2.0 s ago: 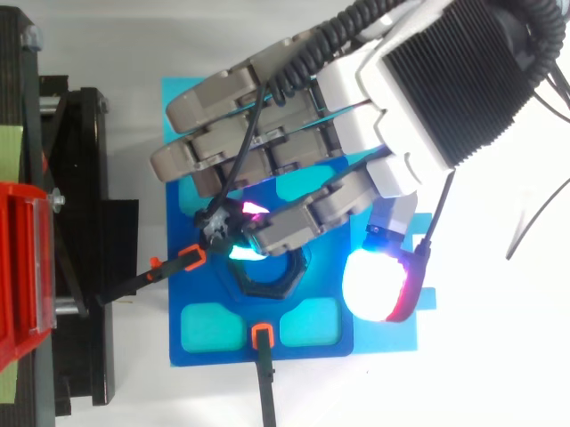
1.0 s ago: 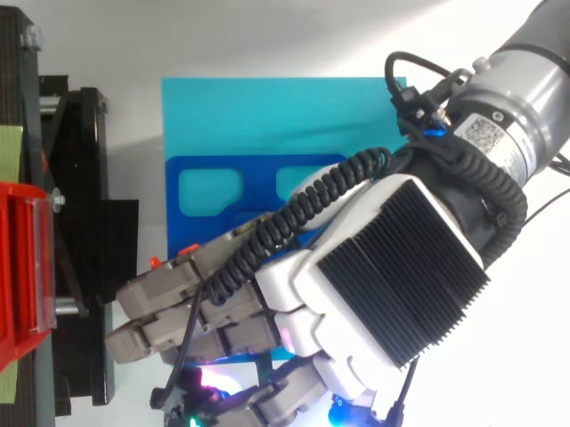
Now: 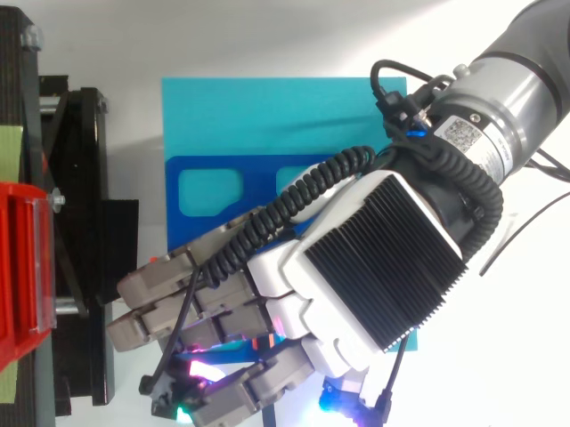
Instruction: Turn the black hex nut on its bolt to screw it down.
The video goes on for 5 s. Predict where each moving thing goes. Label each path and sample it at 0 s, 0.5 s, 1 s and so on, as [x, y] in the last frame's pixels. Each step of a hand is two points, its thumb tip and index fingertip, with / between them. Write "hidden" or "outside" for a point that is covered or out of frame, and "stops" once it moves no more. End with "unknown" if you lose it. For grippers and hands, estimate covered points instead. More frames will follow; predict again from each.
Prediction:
five-fingered robot hand: [338, 425]/[194, 416] [321, 422]/[192, 375] [322, 416]/[189, 361] [320, 401]/[190, 344] [324, 387]/[195, 331] [327, 367]/[201, 310] [333, 339]/[208, 279] [345, 296]/[223, 231] [366, 254]/[242, 182] [360, 323]/[223, 277] [335, 425]/[189, 414]

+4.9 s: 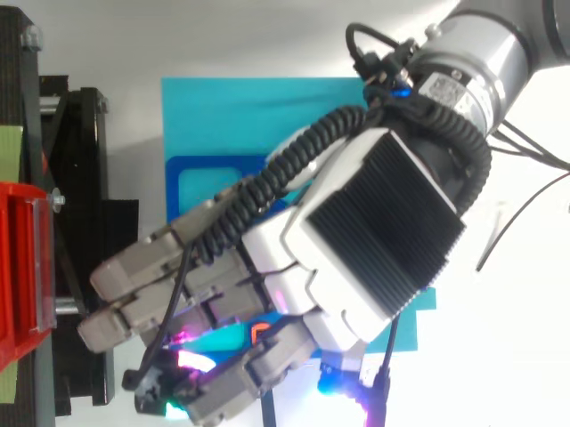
five-fingered robot hand: [337, 425]/[189, 413] [330, 425]/[189, 420] [324, 424]/[191, 393] [320, 403]/[200, 362] [321, 385]/[210, 343] [321, 373]/[214, 330] [319, 363]/[215, 317] [320, 340]/[217, 291] [334, 313]/[229, 260] [349, 326]/[238, 281] [329, 370]/[218, 333]

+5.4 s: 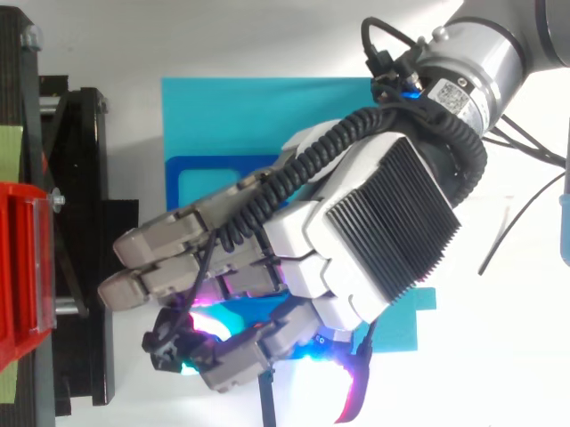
five-fingered robot hand: [313, 406]/[201, 375] [299, 383]/[183, 329] [301, 370]/[188, 318] [308, 361]/[196, 310] [319, 334]/[208, 279] [329, 307]/[220, 249] [334, 305]/[223, 246] [331, 339]/[212, 283] [327, 373]/[201, 320] [320, 385]/[193, 329] [310, 381]/[186, 319]

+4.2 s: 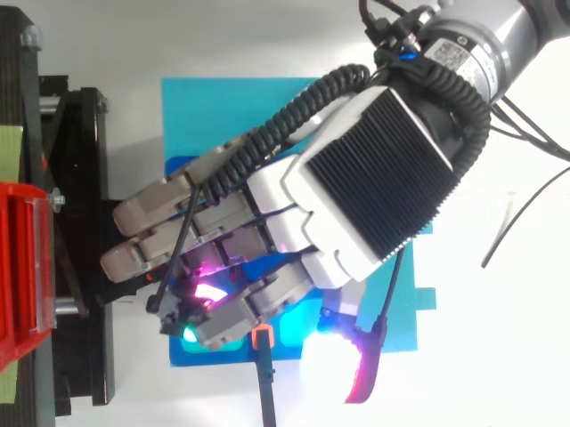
five-fingered robot hand: [326, 387]/[197, 334] [316, 383]/[190, 325] [306, 380]/[183, 315] [299, 375]/[179, 305] [306, 358]/[189, 290] [316, 328]/[198, 260] [323, 311]/[203, 241] [316, 349]/[190, 280] [309, 388]/[177, 318] [310, 384]/[183, 318] [314, 366]/[190, 302]

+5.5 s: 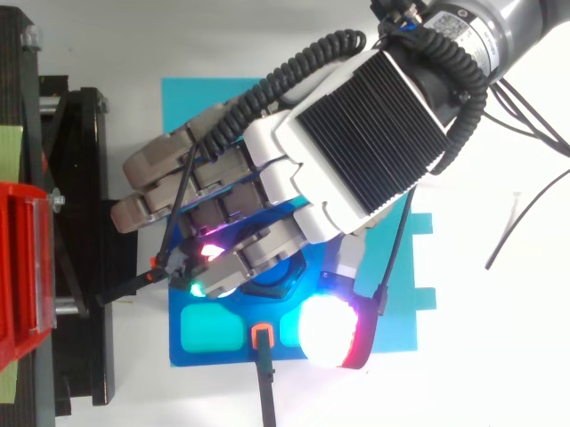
five-fingered robot hand: [324, 350]/[198, 285] [329, 335]/[199, 267] [333, 317]/[202, 247] [316, 322]/[185, 262] [324, 343]/[169, 274] [314, 357]/[169, 283] [310, 372]/[169, 301] [297, 351]/[170, 307] [295, 332]/[173, 296] [304, 326]/[184, 285] [307, 319]/[185, 276]

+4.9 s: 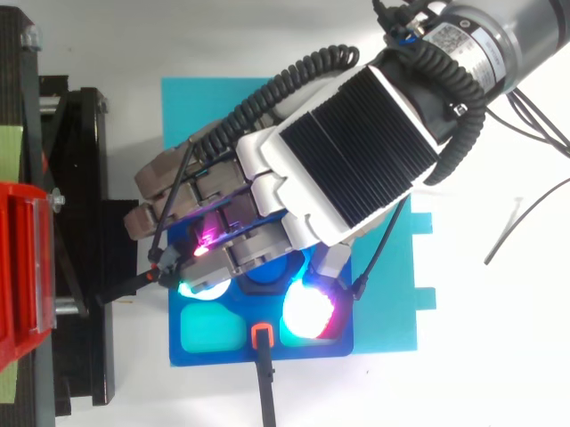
five-fingered robot hand: [306, 320]/[184, 278] [308, 313]/[186, 269] [310, 309]/[188, 265] [313, 308]/[190, 265] [346, 308]/[211, 239] [401, 307]/[246, 196] [456, 307]/[281, 153] outside outside outside outside

